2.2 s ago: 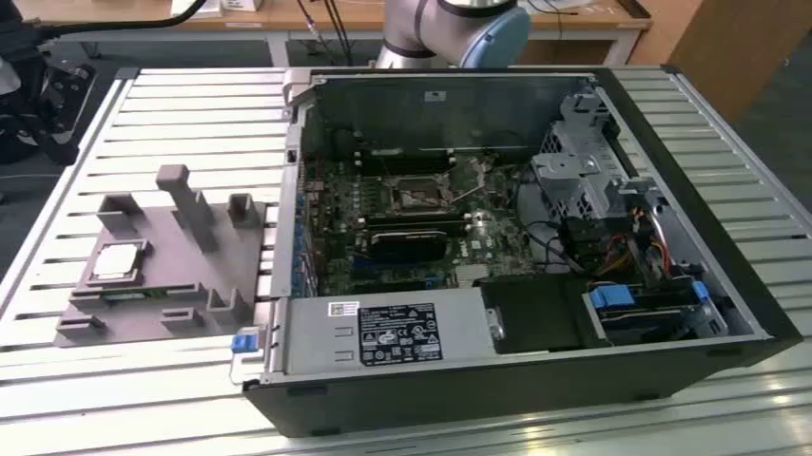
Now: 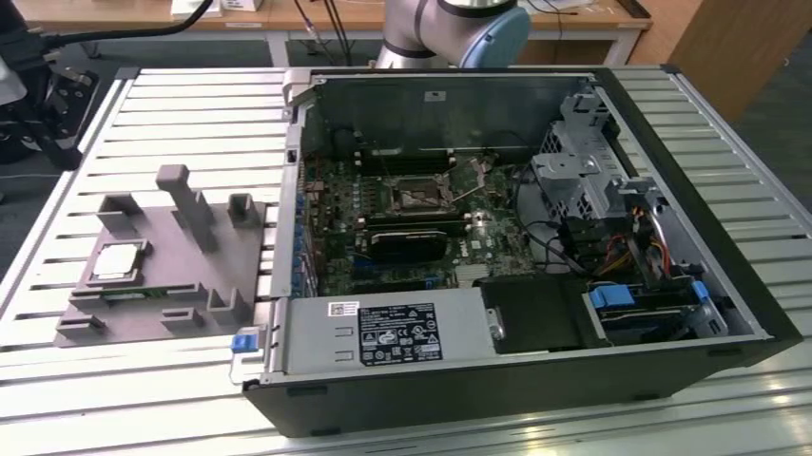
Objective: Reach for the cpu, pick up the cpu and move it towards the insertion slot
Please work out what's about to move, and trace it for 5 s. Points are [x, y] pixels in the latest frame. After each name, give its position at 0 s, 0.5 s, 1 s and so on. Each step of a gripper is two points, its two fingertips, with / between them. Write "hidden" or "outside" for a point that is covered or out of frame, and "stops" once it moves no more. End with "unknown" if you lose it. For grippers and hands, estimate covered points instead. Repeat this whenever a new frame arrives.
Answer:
gripper: [73, 164]/[73, 164] [81, 167]/[70, 168] [95, 170]/[58, 172] [98, 171]/[39, 175] [105, 175]/[33, 180] [110, 180]/[36, 186] [115, 186]/[41, 192] [117, 190]/[44, 195] [118, 192]/[46, 197] stops

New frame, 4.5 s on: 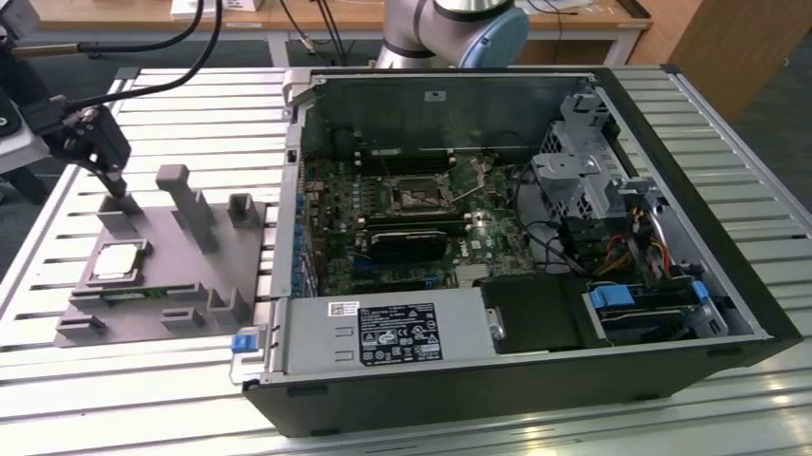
gripper: [119, 193]/[47, 198] [121, 195]/[49, 200] [122, 197]/[51, 202] [124, 199]/[53, 205] [125, 201]/[55, 207] [127, 203]/[57, 208] [128, 205]/[58, 210] [129, 206]/[59, 211] [130, 207]/[61, 213] stops

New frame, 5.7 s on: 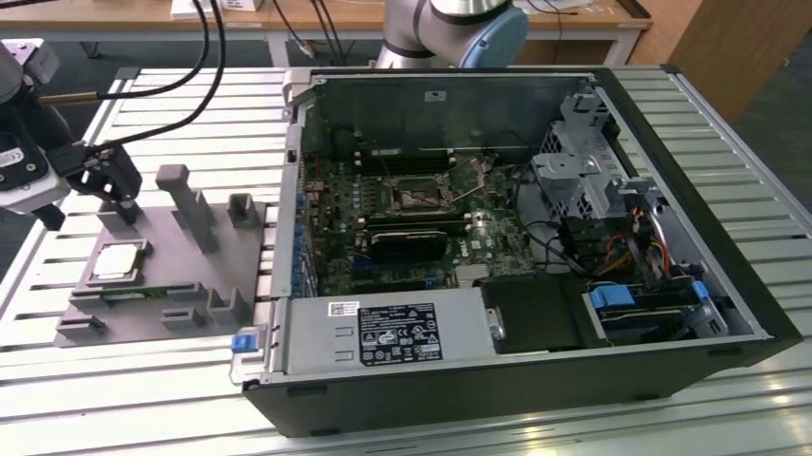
gripper: [131, 219]/[64, 224] [133, 224]/[67, 229] [136, 229]/[71, 234] [138, 233]/[74, 238] [138, 237]/[74, 241] [136, 241]/[73, 245] [138, 245]/[77, 250] [140, 249]/[79, 254] [143, 254]/[83, 258] [145, 257]/[86, 261] [143, 259]/[92, 263]

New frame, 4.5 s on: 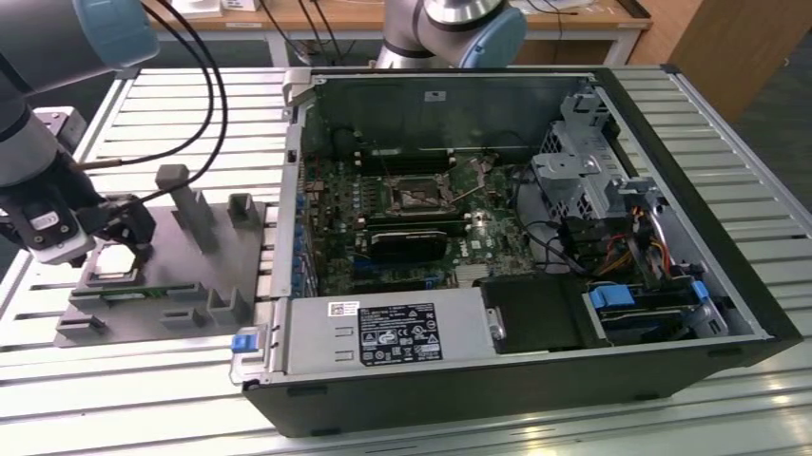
silver square CPU: [115, 261] [115, 261] [115, 261] [115, 261] [115, 261] [114, 260] [111, 256] [108, 252] [106, 250] stops
gripper: [145, 257]/[86, 261] [143, 259]/[92, 263] [142, 260]/[94, 264] [139, 261]/[98, 264] [137, 261]/[101, 264] [137, 260]/[100, 263] [134, 257]/[97, 260] [132, 255]/[95, 257] [131, 253]/[93, 256] stops

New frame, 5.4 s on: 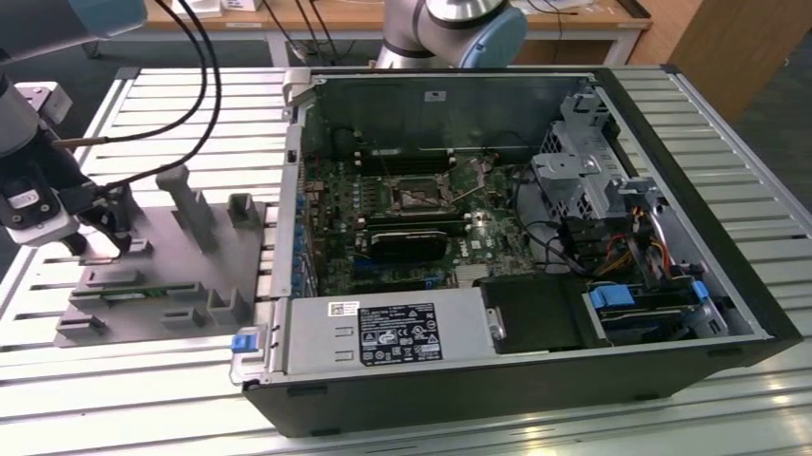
silver square CPU: [99, 244] [96, 241] [94, 238] [93, 237] [90, 235] [89, 234] [88, 233] stops
gripper: [125, 246]/[86, 249] [121, 243]/[82, 246] [120, 241]/[80, 243] [119, 240]/[79, 242] [117, 238]/[78, 241] [116, 237]/[76, 239] [115, 235]/[75, 238] stops

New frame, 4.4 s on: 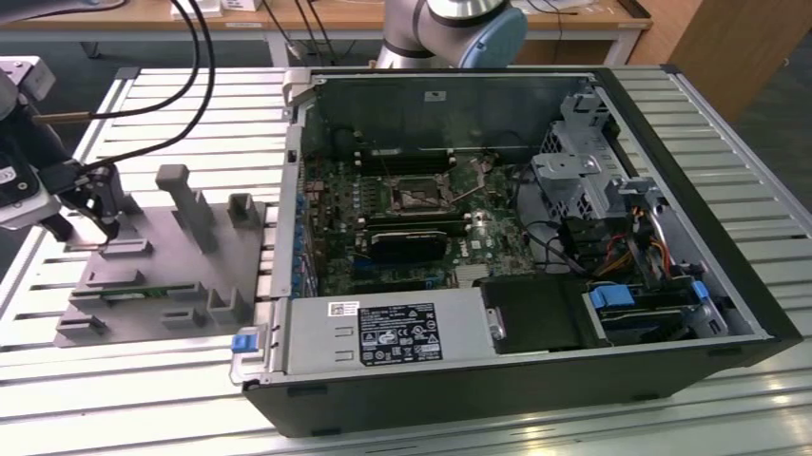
silver square CPU: [85, 229] [84, 228] [83, 228] [83, 227] [82, 226] [81, 225] [80, 225] [79, 223] [78, 221] stops
gripper: [113, 233]/[72, 235] [112, 232]/[71, 234] [111, 231]/[71, 233] [110, 230]/[69, 232] [110, 229]/[69, 231] [109, 228]/[68, 231] [108, 227]/[67, 230] [107, 226]/[66, 228] [106, 224]/[65, 227] [105, 222]/[63, 225] [103, 219]/[61, 221]

